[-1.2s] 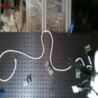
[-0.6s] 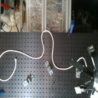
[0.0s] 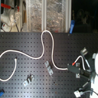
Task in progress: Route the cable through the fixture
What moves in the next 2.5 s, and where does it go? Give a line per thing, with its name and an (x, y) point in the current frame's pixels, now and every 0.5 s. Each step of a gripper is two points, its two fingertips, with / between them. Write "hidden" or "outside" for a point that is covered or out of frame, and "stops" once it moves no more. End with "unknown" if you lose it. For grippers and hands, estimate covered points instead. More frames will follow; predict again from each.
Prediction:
robot's right gripper: (85, 71)/(86, 70) (82, 71)/(82, 70) (77, 71)/(77, 70) (74, 71)/(74, 70) (74, 70)/(74, 69) (73, 70)/(73, 69)

